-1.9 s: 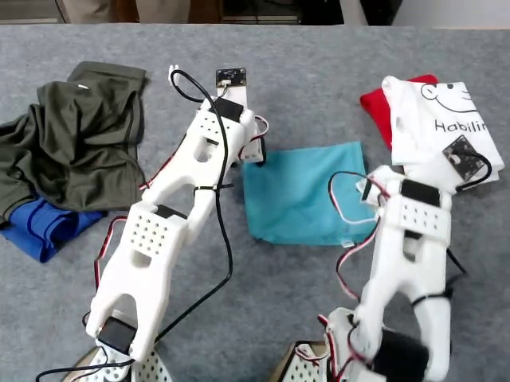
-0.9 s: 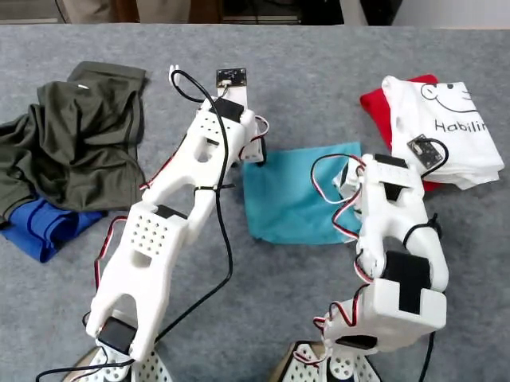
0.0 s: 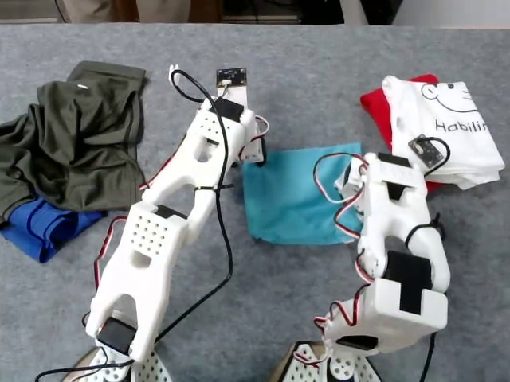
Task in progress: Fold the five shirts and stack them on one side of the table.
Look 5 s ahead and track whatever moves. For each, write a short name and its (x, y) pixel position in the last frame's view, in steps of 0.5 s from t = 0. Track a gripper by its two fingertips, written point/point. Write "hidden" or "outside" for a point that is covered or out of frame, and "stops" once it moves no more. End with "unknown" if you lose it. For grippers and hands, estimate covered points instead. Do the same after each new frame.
teal folded shirt: (308, 195) (308, 195) (308, 195) (328, 179) (347, 163) (370, 147) (402, 136) (433, 124) (453, 118) (453, 122) (453, 126)
left gripper: (257, 164)/(262, 163) (257, 164)/(262, 163) (259, 162)/(264, 162) (277, 144)/(282, 143) (295, 126)/(300, 124) (312, 110)/(318, 107) (322, 100)/(336, 99) (332, 91)/(353, 90) (324, 81)/(349, 79) (289, 69)/(312, 65) (253, 57)/(276, 51)
right gripper: (359, 224)/(349, 207) (357, 216)/(354, 212) (359, 216)/(355, 213) (380, 202)/(376, 198) (401, 188)/(398, 184) (424, 175)/(421, 171) (454, 165)/(451, 161) (485, 155)/(482, 151) (504, 148)/(500, 143) (504, 147)/(499, 138) (504, 146)/(497, 133)

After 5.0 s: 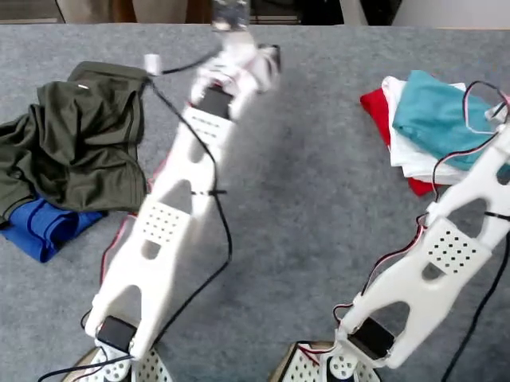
dark olive green shirt: (77, 144) (77, 144) (77, 144) (78, 142) (78, 139) (92, 144) (138, 163) (154, 185) stops
left gripper: (253, 57)/(276, 51) (97, 68)/(120, 60) (38, 124)/(60, 114) (18, 139)/(35, 131) (23, 127)/(32, 122) (74, 148)/(79, 145) (175, 221)/(181, 222) (153, 194)/(183, 185) (91, 216)/(113, 200) (107, 241)/(127, 231) (89, 257)/(99, 246)
right gripper: (504, 146)/(497, 133) (491, 135)/(478, 117) (470, 141)/(456, 123) (451, 149)/(437, 132) (433, 160)/(419, 142) (410, 171)/(396, 154) (375, 190)/(359, 174) (346, 198)/(328, 184) (252, 205)/(233, 194) (195, 202)/(176, 191) (166, 193)/(151, 183)

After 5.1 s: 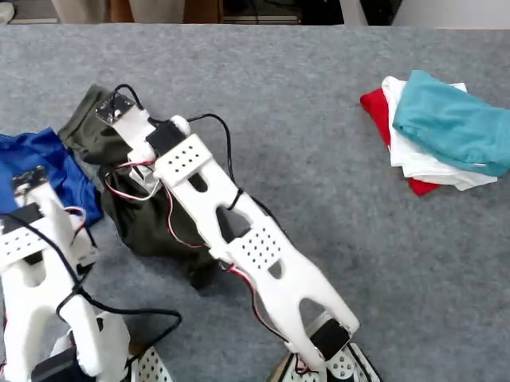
dark olive green shirt: (155, 185) (155, 183) (175, 190) (213, 205) (250, 220) (259, 224) (255, 225) (233, 227) (217, 229) (207, 228) (209, 227)
left gripper: (86, 259)/(96, 247) (80, 261)/(88, 252) (99, 249)/(109, 239) (136, 228)/(152, 217) (173, 208)/(196, 195) (191, 218)/(207, 210) (194, 234)/(200, 232) (141, 212)/(146, 209) (129, 218)/(134, 215) (115, 219)/(120, 216) (117, 224)/(122, 221)
right gripper: (162, 192)/(147, 181) (166, 175)/(161, 172) (205, 178)/(200, 175) (264, 210)/(259, 207) (324, 242)/(319, 238) (341, 249)/(336, 246) (341, 245)/(335, 241) (331, 224)/(318, 214) (231, 190)/(213, 182) (209, 187)/(202, 184) (275, 176)/(266, 170)

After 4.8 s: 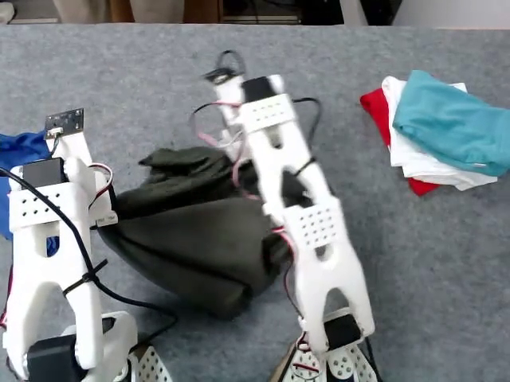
dark olive green shirt: (206, 226) (215, 228) (208, 231) (203, 233) (212, 235) (234, 243) (241, 246) (241, 246) (241, 246) (243, 242) (250, 234)
left gripper: (114, 219)/(119, 216) (122, 236)/(127, 232) (111, 243)/(117, 236) (104, 244)/(119, 228) (102, 244)/(124, 223) (102, 247)/(125, 226) (102, 247)/(125, 226) (102, 247)/(125, 226) (96, 249)/(118, 228) stops
right gripper: (248, 168)/(242, 166) (329, 191)/(314, 179) (294, 198)/(276, 187) (266, 205)/(255, 198) (291, 219)/(285, 215) (343, 269)/(338, 265) (356, 290)/(341, 279) (346, 220)/(329, 206) (292, 190)/(277, 180) (266, 164)/(254, 157) (282, 143)/(273, 138)

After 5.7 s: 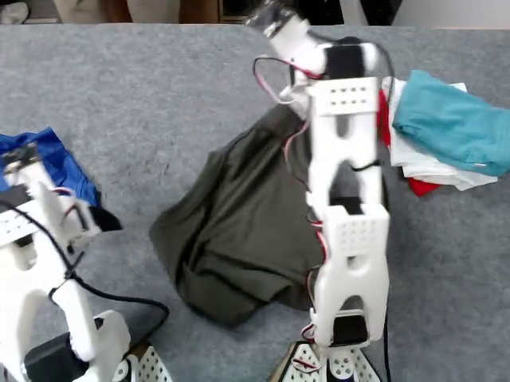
dark olive green shirt: (260, 221) (286, 199) (296, 195) (276, 191) (257, 172) (254, 178) (252, 182) (251, 179) (248, 172) (242, 164) (233, 157)
left gripper: (100, 248)/(122, 228) (203, 265)/(228, 259) (234, 296)/(253, 298) (182, 215)/(188, 214) (167, 143)/(171, 141) (172, 115)/(177, 111) (185, 141)/(197, 139) (220, 214)/(240, 214) (229, 241)/(242, 242) (206, 216)/(212, 216) (175, 183)/(181, 180)
right gripper: (305, 115)/(300, 111) (345, 75)/(340, 72) (364, 64)/(359, 60) (372, 102)/(367, 98) (390, 129)/(386, 125) (394, 170)/(389, 166) (364, 149)/(359, 146) (351, 131)/(346, 128) (351, 124)/(346, 121) stops

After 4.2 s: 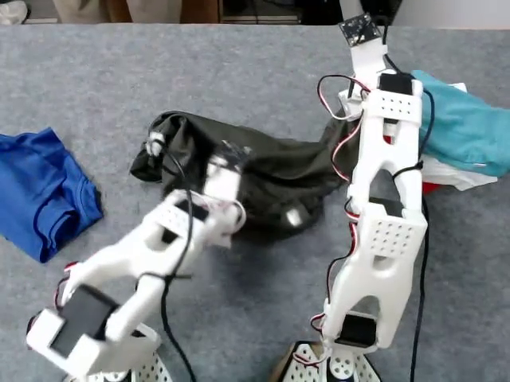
dark olive green shirt: (247, 169) (238, 161) (230, 154) (227, 153) stops
left gripper: (225, 236)/(230, 237) (194, 203)/(200, 202) (162, 170)/(169, 166) (178, 185)/(187, 181) (205, 213)/(218, 208) (202, 215)/(220, 207) (207, 210)/(218, 207) (200, 211)/(208, 209) (189, 219)/(204, 215) (194, 225)/(212, 220) (202, 221)/(215, 218)
right gripper: (354, 124)/(349, 121) (352, 124)/(348, 121) (351, 124)/(346, 121) (351, 125)/(346, 121) (351, 125)/(346, 122) (343, 128)/(338, 125) (342, 128)/(337, 125) stops

